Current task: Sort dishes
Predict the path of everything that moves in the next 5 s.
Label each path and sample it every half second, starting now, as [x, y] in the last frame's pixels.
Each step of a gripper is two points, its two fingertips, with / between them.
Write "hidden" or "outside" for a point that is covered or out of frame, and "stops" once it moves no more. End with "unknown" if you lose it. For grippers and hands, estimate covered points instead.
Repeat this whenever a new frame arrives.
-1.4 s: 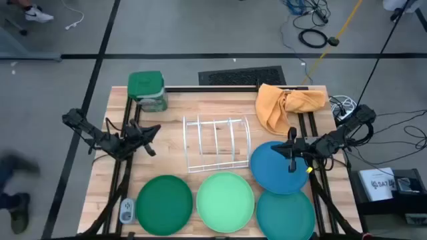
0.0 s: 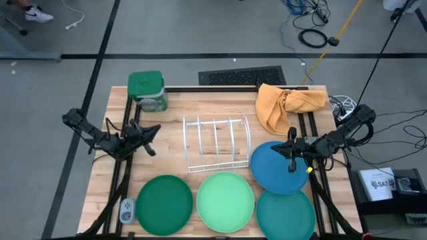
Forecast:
dark green plate: [164, 205] [164, 205] [164, 205] [164, 205] [164, 205] [164, 203] [164, 201] [164, 200] [162, 197] [165, 198] [172, 187]
robot's left gripper: [161, 126]/[161, 126] [161, 130]/[161, 130] [168, 163]/[168, 163] [170, 163]/[169, 164] [169, 169]/[168, 176] [165, 176]/[165, 185] [169, 174]/[168, 184] [165, 164]/[166, 174] [168, 165]/[168, 174] [168, 170]/[168, 171] [166, 161]/[166, 161]
robot's right gripper: [271, 147]/[271, 147] [271, 147]/[271, 147] [271, 147]/[271, 147] [271, 147]/[271, 147] [273, 145]/[273, 144] [276, 141]/[276, 141] stops

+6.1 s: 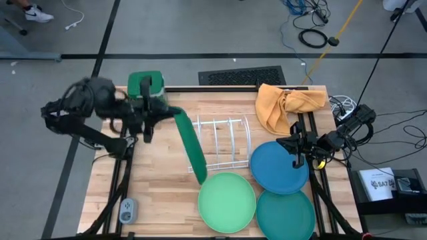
dark green plate: [191, 146] [193, 131] [194, 127] [194, 128] [193, 128] [192, 130] [193, 138] [191, 143] stops
robot's left gripper: [182, 112]/[182, 112] [188, 92]/[188, 92] [192, 92]/[192, 92] [192, 100]/[192, 100] [192, 99]/[191, 104] [191, 104]/[190, 111] [193, 113]/[192, 123] [190, 114]/[188, 125] [201, 132]/[196, 144] [213, 177]/[205, 189] [206, 199]/[197, 207]

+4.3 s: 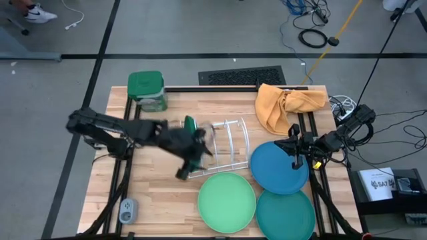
light green plate: [227, 202] [227, 202] [227, 202] [227, 193] [228, 172] [228, 151] [214, 142] [209, 137] [209, 134] [210, 131] [211, 137]
robot's left gripper: [213, 158]/[207, 171] [210, 195]/[201, 204] [205, 207]/[196, 214] [209, 212]/[206, 214] [210, 209]/[210, 209] [223, 182]/[223, 183] [221, 167]/[222, 167] [212, 153]/[212, 153] [216, 151]/[216, 151] [222, 144]/[222, 144] [223, 144]/[225, 145]

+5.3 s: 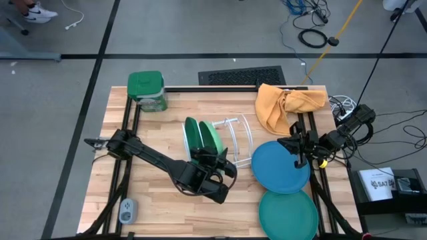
blue plate: [280, 167] [280, 167] [280, 167] [280, 167] [280, 167] [280, 167] [280, 167] [280, 167] [280, 164] [279, 160] [279, 155]
robot's left gripper: [222, 145]/[227, 147] [215, 137]/[222, 141] [213, 130]/[221, 134] [218, 130]/[226, 136] [258, 185]/[258, 195] [264, 193]/[264, 202] [260, 211]/[255, 217] [263, 217]/[258, 221] [266, 219]/[262, 221] [263, 220]/[263, 220] outside
robot's right gripper: [279, 140]/[279, 140] [279, 141]/[279, 141] [278, 142]/[278, 141] [278, 143]/[278, 143] [279, 148]/[279, 148] stops

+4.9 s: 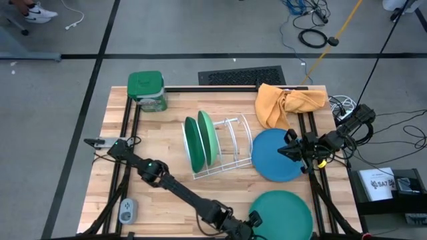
teal plate: [281, 221] [278, 206] [261, 172] [260, 141] [244, 135] [231, 132] [229, 139] [228, 143] [226, 140] stops
robot's left gripper: [255, 239]/[255, 239] [252, 229]/[252, 229] [259, 209]/[259, 209] [273, 172]/[273, 172] [257, 163]/[257, 163] [243, 146]/[243, 146] [241, 142]/[245, 146] [233, 136]/[240, 141] [227, 127]/[235, 132] stops
robot's right gripper: [279, 150]/[279, 150] [281, 148]/[281, 148] [303, 129]/[302, 129] [303, 129]/[302, 129] [297, 142]/[297, 142] [295, 144]/[295, 144] [287, 151]/[287, 151] [287, 149]/[287, 149] [286, 150]/[286, 149] [287, 149]/[287, 149] [284, 151]/[284, 151]

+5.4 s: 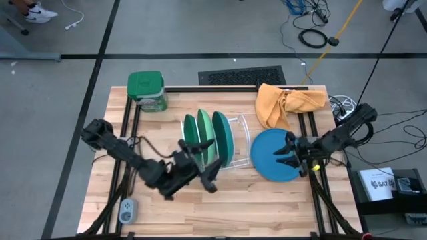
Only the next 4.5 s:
blue plate: [278, 155] [278, 155] [278, 155] [278, 155] [277, 155] [269, 167] [262, 178] [256, 189] [258, 193] [258, 197]
robot's left gripper: [216, 139]/[227, 154] [207, 158]/[219, 175] [211, 172]/[219, 190] [210, 174]/[218, 192] [210, 174]/[218, 192] [218, 189]/[221, 209] [233, 195]/[232, 215] [242, 200]/[240, 217] [246, 213]/[245, 213] [247, 208]/[246, 219]
robot's right gripper: [276, 160]/[273, 154] [268, 176]/[269, 168] [277, 183]/[278, 176] [281, 182]/[282, 175] [280, 181]/[280, 180] [289, 202]/[289, 202] [289, 210]/[289, 210] [283, 206]/[283, 206] [286, 208]/[286, 208] [289, 210]/[289, 210]

